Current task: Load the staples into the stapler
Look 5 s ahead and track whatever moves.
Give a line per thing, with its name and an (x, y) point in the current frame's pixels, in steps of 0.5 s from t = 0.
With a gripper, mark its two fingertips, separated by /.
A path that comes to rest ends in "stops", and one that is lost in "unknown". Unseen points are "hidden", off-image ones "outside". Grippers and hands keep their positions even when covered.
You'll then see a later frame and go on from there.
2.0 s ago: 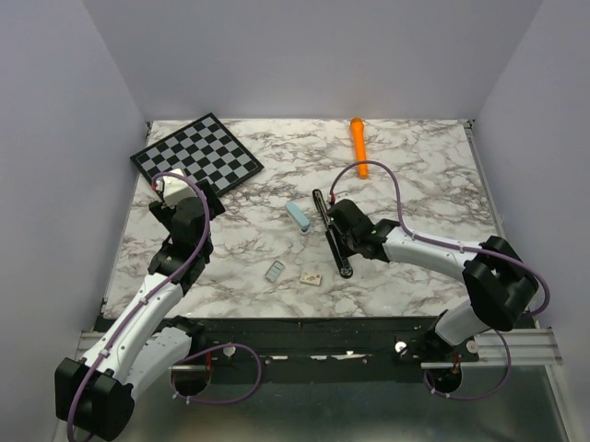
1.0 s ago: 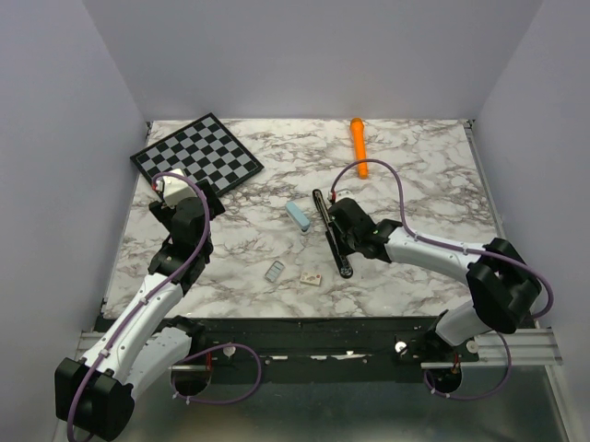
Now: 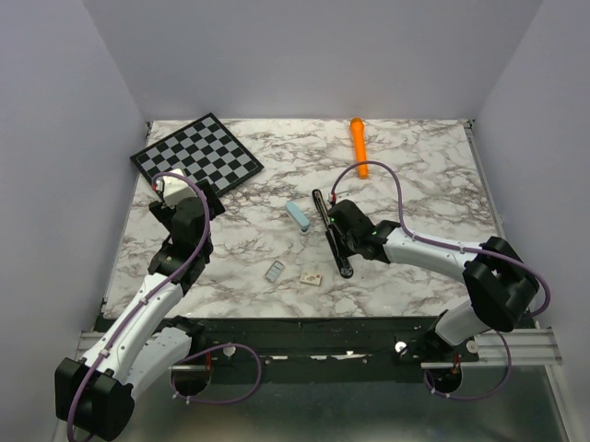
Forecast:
small cream staple box: (311, 278) (311, 278) (311, 278) (311, 278) (311, 278) (311, 278) (311, 278) (305, 278) (294, 278) stops
robot's left gripper: (175, 205)/(206, 191) (175, 205)/(206, 191) (175, 205)/(206, 191) (175, 205)/(206, 191) (175, 205)/(206, 191) (176, 205)/(207, 191) (181, 204)/(212, 192) (195, 210)/(226, 202) (253, 228)/(283, 232) (286, 242)/(311, 252) (300, 251)/(315, 259)
robot's right gripper: (339, 247)/(341, 246) (338, 248)/(344, 246) (338, 245)/(347, 242) (339, 243)/(349, 240) (341, 248)/(351, 246) (345, 265)/(355, 263) (335, 276)/(354, 272) (308, 256)/(325, 251) (330, 196)/(358, 196) (343, 189)/(364, 197) (345, 198)/(359, 206)

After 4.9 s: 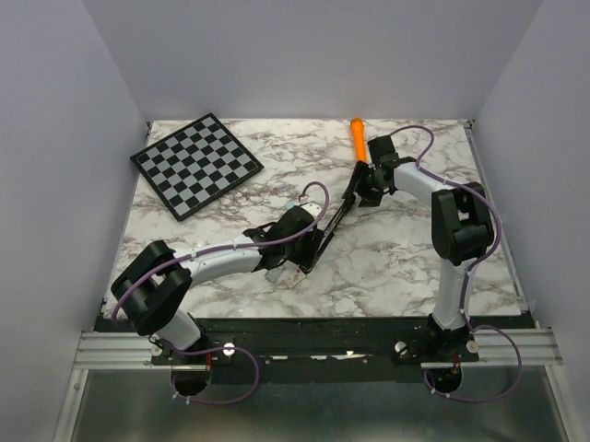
robot's left gripper: (298, 249)/(316, 258) (305, 257)/(315, 263) (308, 263)/(310, 264) (312, 261)/(315, 263) (318, 257)/(322, 259) (323, 251)/(326, 252) (315, 248)/(328, 252) (304, 242)/(328, 250) (312, 235)/(331, 243) (319, 243)/(325, 246) (320, 245)/(326, 248)
robot's right gripper: (344, 197)/(359, 205) (345, 199)/(358, 206) (347, 201)/(354, 205) (358, 196)/(366, 200) (338, 204)/(346, 207) (339, 247)/(339, 247) (346, 245)/(348, 246) (349, 238)/(363, 241) (362, 237)/(387, 241) (368, 240)/(394, 243) (370, 245)/(396, 248)

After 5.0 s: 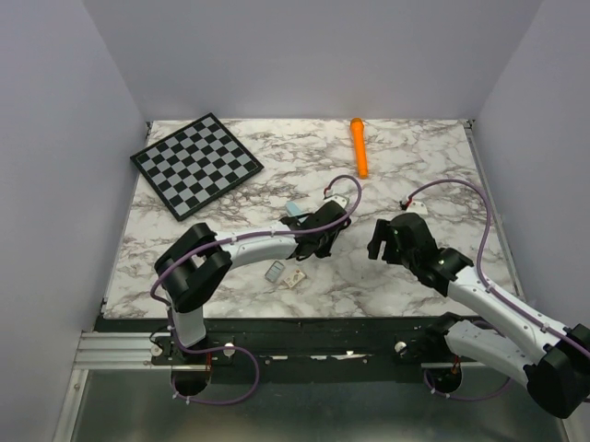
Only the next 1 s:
robot's left gripper: (320, 245)/(327, 248) (323, 240)/(330, 243) (310, 210)/(339, 216)
robot's right gripper: (370, 245)/(396, 248) (374, 245)/(400, 249) (390, 234)/(419, 240)

